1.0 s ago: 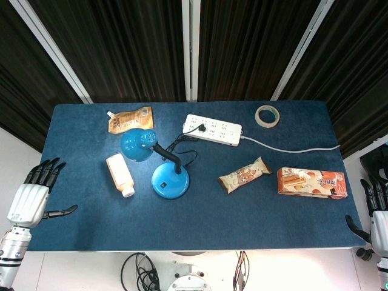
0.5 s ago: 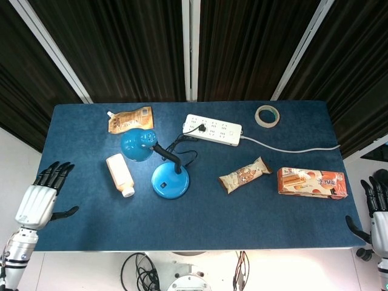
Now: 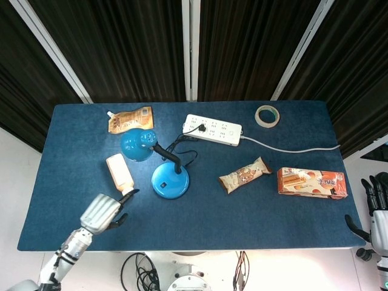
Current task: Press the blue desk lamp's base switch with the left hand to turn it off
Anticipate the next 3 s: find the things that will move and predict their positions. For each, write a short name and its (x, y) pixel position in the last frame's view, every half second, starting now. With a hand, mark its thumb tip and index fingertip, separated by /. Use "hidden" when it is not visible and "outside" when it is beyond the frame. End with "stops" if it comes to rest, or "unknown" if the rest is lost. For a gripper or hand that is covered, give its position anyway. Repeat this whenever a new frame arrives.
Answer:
left robot hand: (127, 214)/(139, 190) (151, 209)/(164, 186) (153, 207)/(166, 184) (152, 206)/(165, 184) (152, 206)/(166, 183) (137, 201)/(148, 177) (108, 195)/(110, 166)
right robot hand: (347, 215)/(363, 179) (351, 215)/(368, 179) stops

